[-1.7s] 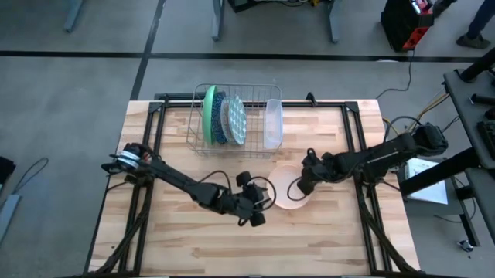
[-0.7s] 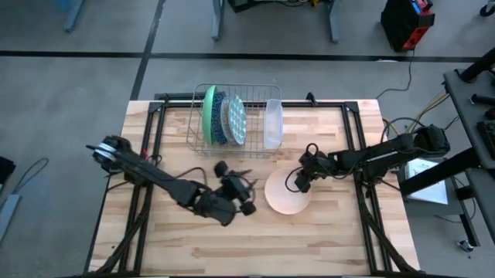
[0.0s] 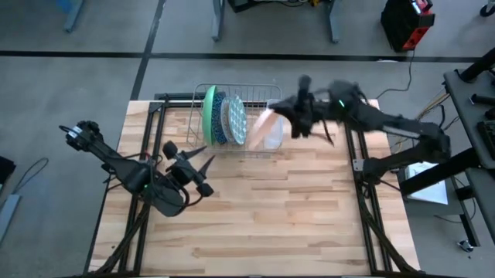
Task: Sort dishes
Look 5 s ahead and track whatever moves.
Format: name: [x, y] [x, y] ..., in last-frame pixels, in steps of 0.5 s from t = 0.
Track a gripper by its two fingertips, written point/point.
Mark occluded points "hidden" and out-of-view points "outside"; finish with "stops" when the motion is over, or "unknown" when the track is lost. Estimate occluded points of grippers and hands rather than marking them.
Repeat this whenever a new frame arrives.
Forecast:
pink plate: [261, 128] [255, 125] [249, 123] [247, 120] [244, 118] [267, 124] [297, 131] [297, 131] [298, 131] [304, 127] [295, 110]
left gripper: [207, 146]/[215, 155] [207, 147]/[215, 156] [207, 147]/[214, 157] [207, 148]/[214, 157] [207, 146]/[215, 154] [217, 151]/[220, 162] [228, 159]/[227, 171] [222, 154]/[223, 166] [222, 158]/[222, 170] [219, 151]/[220, 161] [209, 144]/[210, 155]
right gripper: [268, 107]/[270, 109] [256, 105]/[258, 107] [244, 104]/[245, 105] [241, 101]/[245, 106] [241, 96]/[246, 105] [263, 118]/[267, 124] [291, 147]/[293, 149] [296, 144]/[300, 149] [295, 142]/[299, 146] [298, 140]/[300, 142] [302, 127]/[302, 130]

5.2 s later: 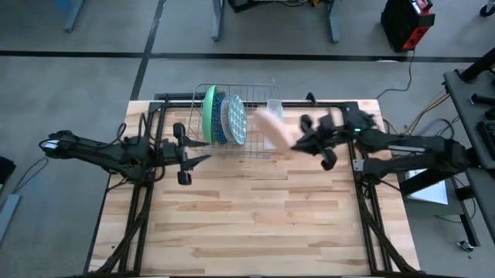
pink plate: [275, 130] [237, 135] [230, 134] [242, 137] [244, 143] stops
left gripper: [210, 144]/[212, 155] [211, 144]/[212, 155] [209, 142]/[210, 154] [207, 141]/[208, 152] [208, 142]/[209, 153] [216, 152]/[217, 163] [222, 163]/[221, 174] [192, 143]/[195, 152] [173, 126]/[180, 131] [153, 111]/[161, 113] [141, 103]/[149, 102]
right gripper: [290, 148]/[292, 149] [259, 141]/[261, 143] [247, 137]/[249, 139] [245, 129]/[246, 133] [245, 124]/[248, 130] [264, 135]/[268, 143] [292, 179]/[294, 185] [310, 172]/[311, 174] [311, 183]/[312, 185] stops

